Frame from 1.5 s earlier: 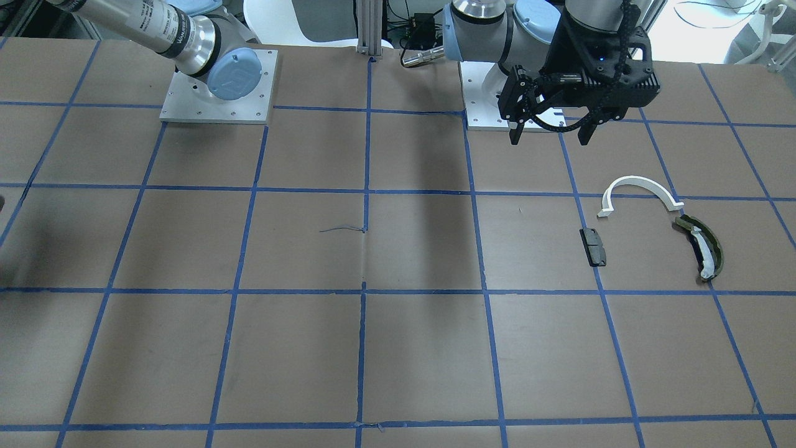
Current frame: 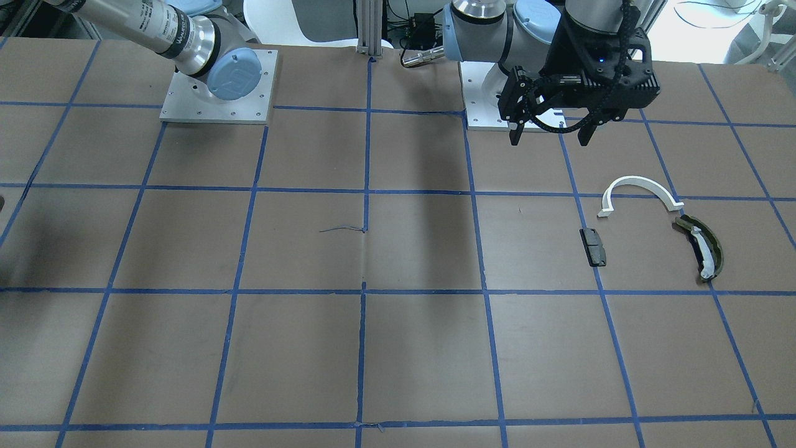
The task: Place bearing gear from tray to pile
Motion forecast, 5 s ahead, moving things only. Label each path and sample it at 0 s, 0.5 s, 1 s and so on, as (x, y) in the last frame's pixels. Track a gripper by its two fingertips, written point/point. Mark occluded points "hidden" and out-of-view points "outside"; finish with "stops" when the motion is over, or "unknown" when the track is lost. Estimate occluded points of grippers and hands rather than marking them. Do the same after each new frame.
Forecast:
small black bearing gear: hidden hidden hidden hidden hidden hidden hidden (391, 291) (403, 294) (418, 298) (425, 300)
robot's left gripper: (578, 142)/(515, 142) (578, 141)/(515, 140) (578, 141)/(515, 140) (578, 141)/(515, 140) (578, 141)/(515, 140) (578, 141)/(515, 140) (578, 140)/(515, 139) (578, 140)/(515, 139) (578, 140)/(515, 139) (575, 149)/(513, 148) (532, 186)/(472, 182)
robot's right gripper: outside outside outside outside (43, 185)/(25, 195) (231, 210)/(215, 216) (365, 240)/(352, 245) (391, 258)/(378, 263) (399, 250)/(354, 269) (297, 223)/(240, 247) (124, 187)/(48, 201)

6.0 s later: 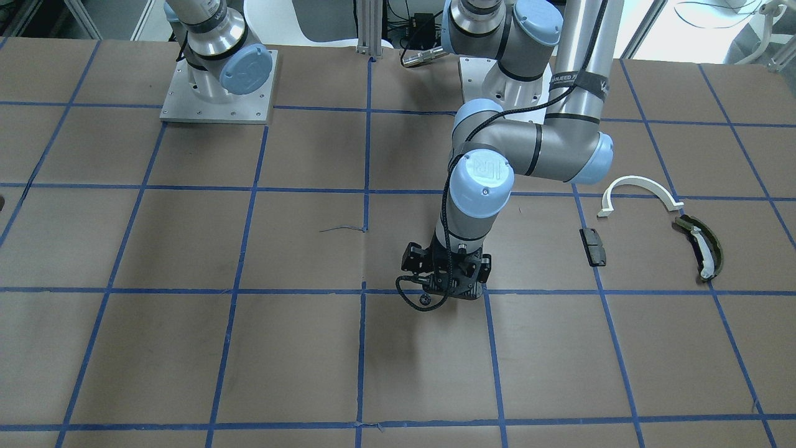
robot's left gripper: (461, 284)/(416, 277) (449, 302)/(406, 295) (443, 304)/(408, 299) (436, 302)/(424, 300) (507, 307)/(495, 305) (624, 304)/(612, 302) (676, 272)/(665, 270) (643, 249)/(633, 248) (656, 250)/(625, 245) (657, 266)/(615, 257) (634, 291)/(590, 277)
robot's right gripper: outside outside outside outside outside outside outside outside outside (190, 200)/(173, 199) (348, 264)/(335, 262)

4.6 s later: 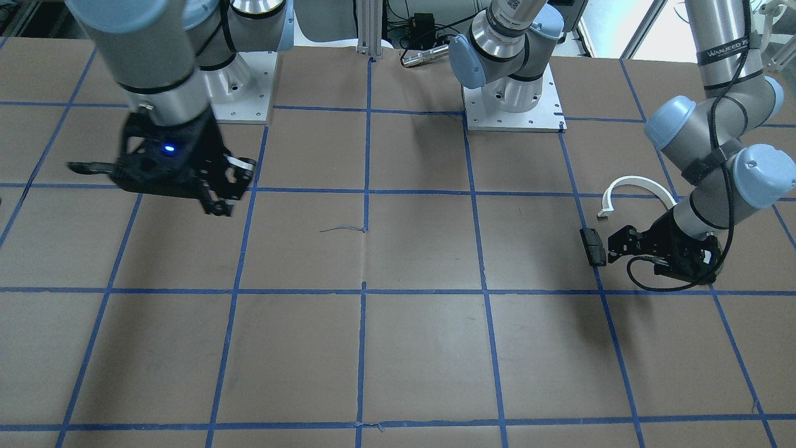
robot's left gripper: (652, 271)/(610, 260) (630, 293)/(587, 278) (600, 298)/(557, 281) (589, 300)/(546, 282) (560, 299)/(517, 284) (475, 286)/(430, 279) (403, 266)/(358, 265) (386, 275)/(342, 275) (379, 285)/(348, 285) (370, 287)/(358, 287) (413, 294)/(401, 294)
robot's right gripper: (226, 211)/(210, 209) (360, 269)/(347, 268) (370, 277)/(359, 278) (375, 274)/(348, 279) (349, 259)/(295, 265) (244, 230)/(179, 225) (232, 171)/(169, 164) (233, 186)/(171, 180) (227, 194)/(163, 188) stops

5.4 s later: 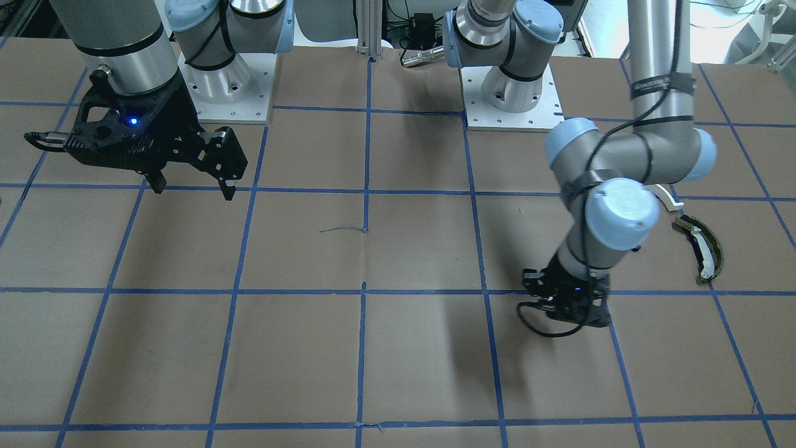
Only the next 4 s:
robot's left gripper: (550, 304)/(537, 302) (636, 281)/(625, 278) (635, 256)/(625, 253) (622, 245)/(612, 243) (628, 250)/(618, 247) (632, 252)/(619, 249) (654, 257)/(616, 249) (610, 240)/(557, 232) (542, 166)/(481, 159)

